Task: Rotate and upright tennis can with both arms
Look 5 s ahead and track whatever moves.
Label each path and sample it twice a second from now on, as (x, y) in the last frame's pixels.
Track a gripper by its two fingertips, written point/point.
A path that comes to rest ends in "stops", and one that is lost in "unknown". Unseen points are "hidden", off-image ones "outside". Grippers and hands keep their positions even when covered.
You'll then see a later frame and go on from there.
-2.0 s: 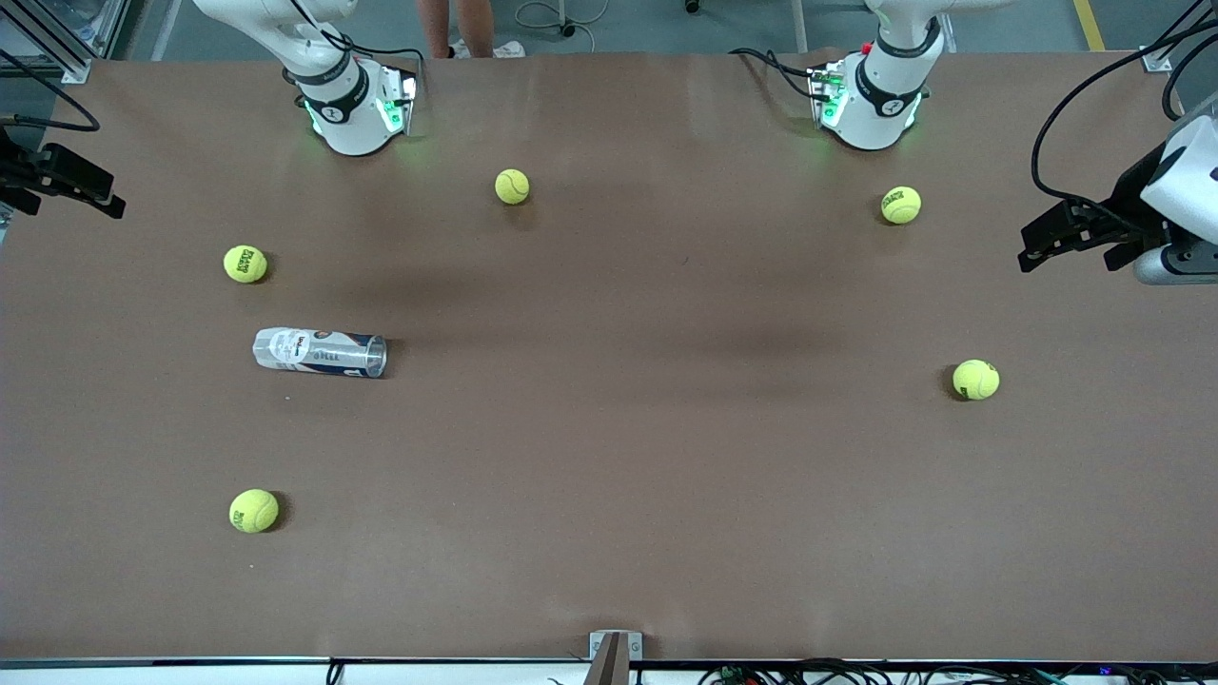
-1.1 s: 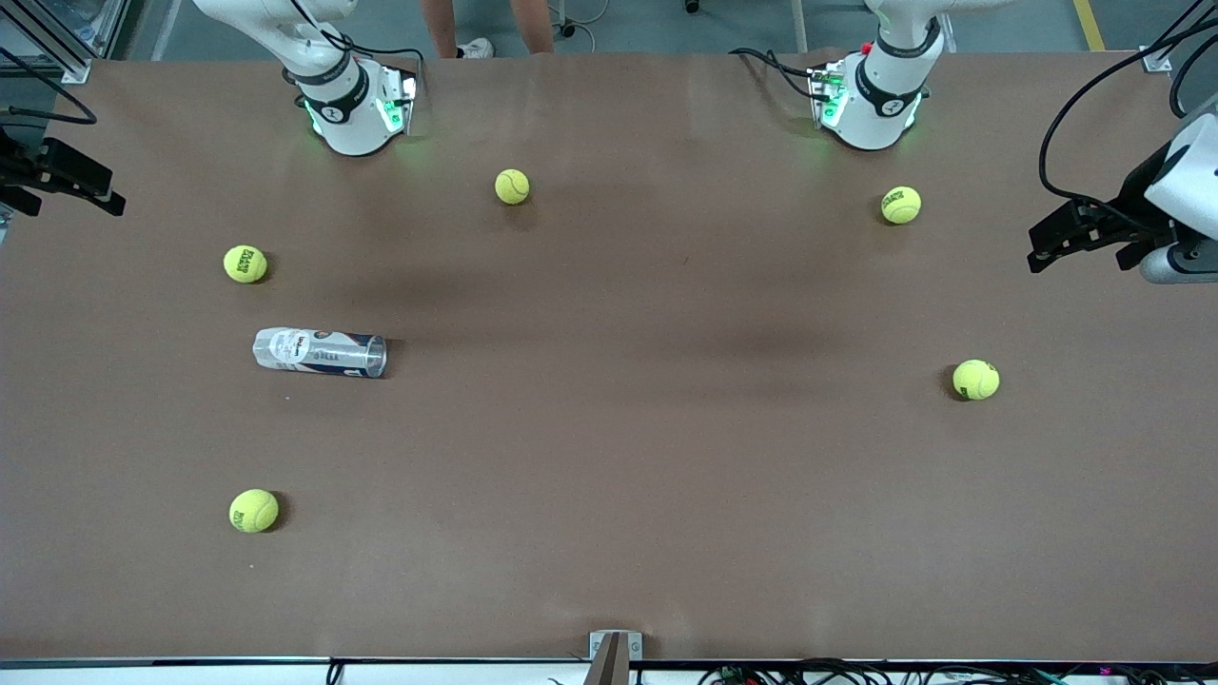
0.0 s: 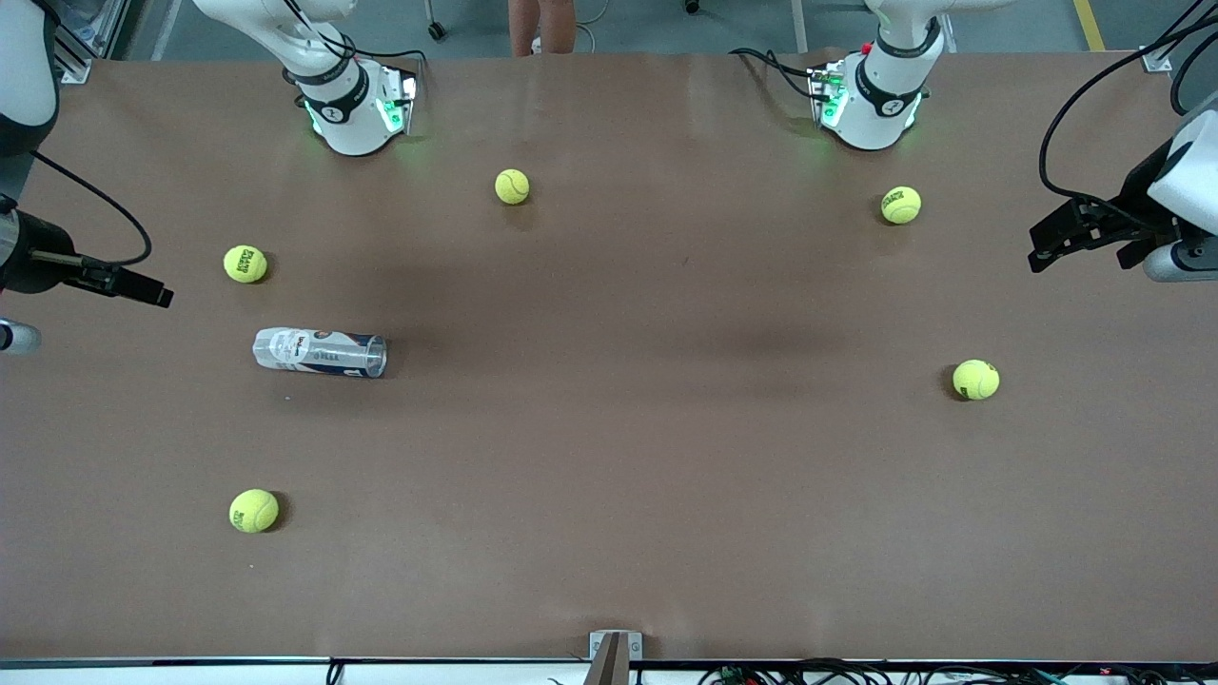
clear tennis ball can: (320, 352) (320, 352) (320, 352) (320, 352) (320, 352) (320, 352) (320, 352) (320, 352) (320, 352) (323, 353) (346, 354)
robot's right gripper: (102, 283)/(167, 299) (184, 287)/(219, 338) (255, 302)/(270, 359) (290, 317)/(295, 371) (314, 327)/(314, 377) (325, 332)/(324, 381) (314, 332)/(311, 380) (304, 330)/(300, 377) (308, 330)/(306, 372) (308, 335)/(308, 367) (329, 337)/(329, 370)

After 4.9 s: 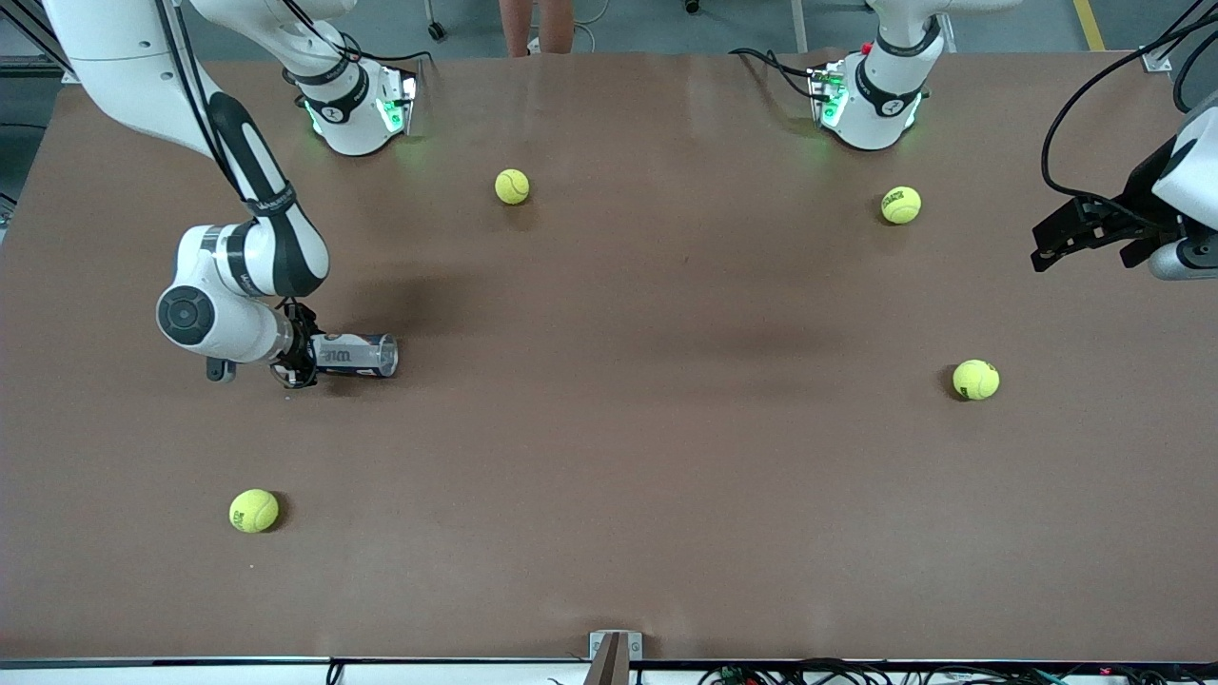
clear tennis ball can: (333, 354) (378, 356) (447, 355) (527, 351) (585, 343) (618, 335) (641, 340) (655, 342) stops
robot's left gripper: (1038, 265)/(1120, 261) (1040, 265)/(1122, 261) (1040, 265)/(1123, 261) (1041, 265)/(1123, 261) (1041, 265)/(1123, 261) (1041, 265)/(1123, 261) (1041, 265)/(1123, 261) (1041, 265)/(1123, 261) (1039, 265)/(1121, 261) (982, 280)/(1058, 280) (868, 308)/(930, 310)
robot's right gripper: (319, 336)/(319, 369) (362, 338)/(362, 371) (436, 339)/(437, 375) (514, 331)/(514, 368) (573, 322)/(573, 359) (603, 319)/(606, 354) (628, 325)/(633, 358) (638, 329)/(644, 362) (639, 323)/(648, 368) stops

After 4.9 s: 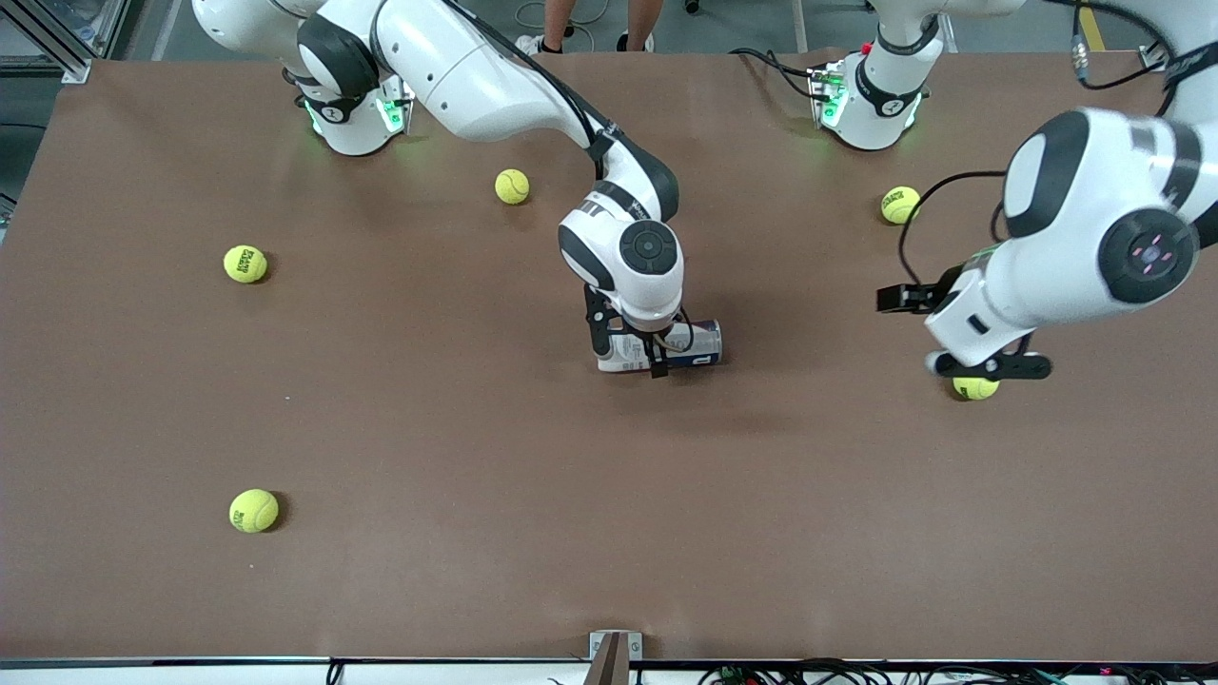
clear tennis ball can: (658, 346) (658, 346) (658, 346) (658, 346) (658, 346) (659, 347) (668, 359) (677, 370) (683, 377) (661, 348) (639, 318)
robot's left gripper: (882, 306)/(947, 307) (806, 336)/(856, 334) (754, 360)/(785, 355) (720, 360)/(737, 360) (714, 350)/(732, 352) (700, 344)/(718, 344) (692, 344)/(699, 344) (697, 363)/(698, 363) (708, 373)/(710, 374) (694, 359)/(698, 359) (633, 306)/(637, 305)
robot's right gripper: (647, 320)/(656, 366) (642, 318)/(655, 366) (530, 359)/(562, 405) (346, 391)/(398, 419) (166, 374)/(230, 383) (84, 345)/(157, 350) (63, 335)/(141, 339) (47, 327)/(128, 332) (73, 307)/(153, 309) (64, 285)/(144, 287) (61, 262)/(141, 264)

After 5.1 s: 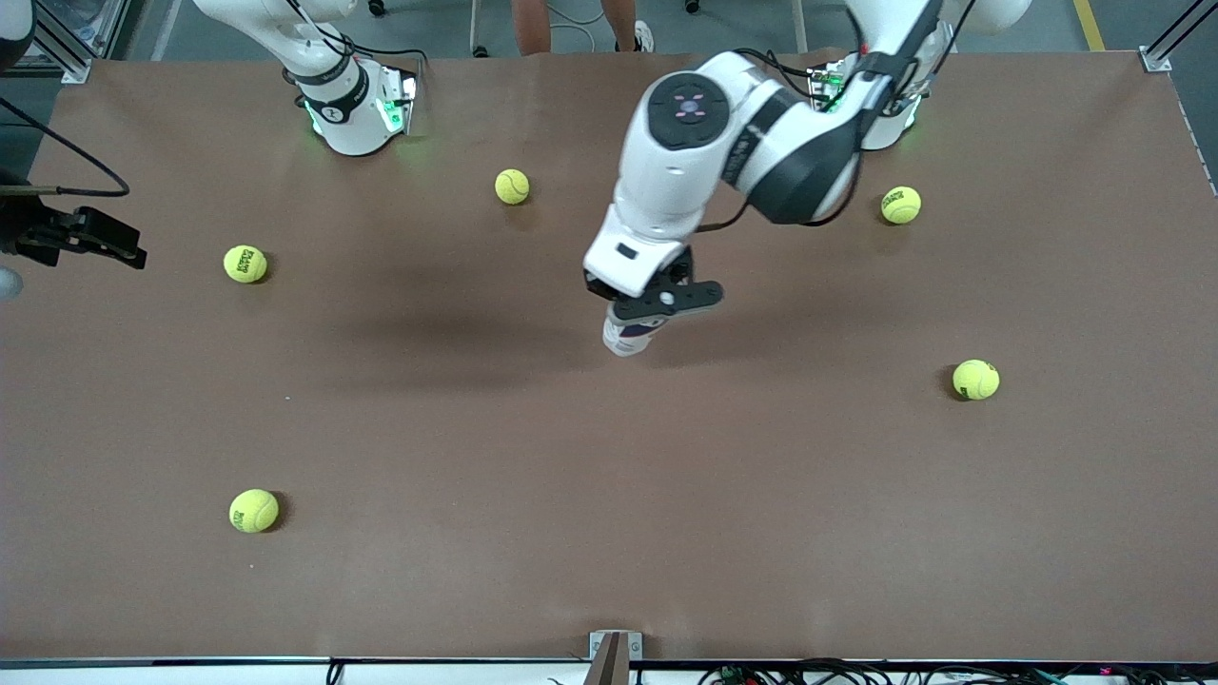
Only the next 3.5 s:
robot's left gripper: (624, 302)/(628, 301) (601, 300)/(605, 300) (607, 298)/(611, 297) (594, 299)/(618, 295) (582, 288)/(620, 282) (653, 310)/(722, 295) (855, 328)/(931, 313) (1044, 293)/(1128, 285)
robot's right gripper: (62, 259)/(142, 262) (65, 232)/(144, 234) (60, 230)/(139, 231) (45, 220)/(126, 218) (49, 217)/(130, 215) (60, 213)/(137, 211) stops

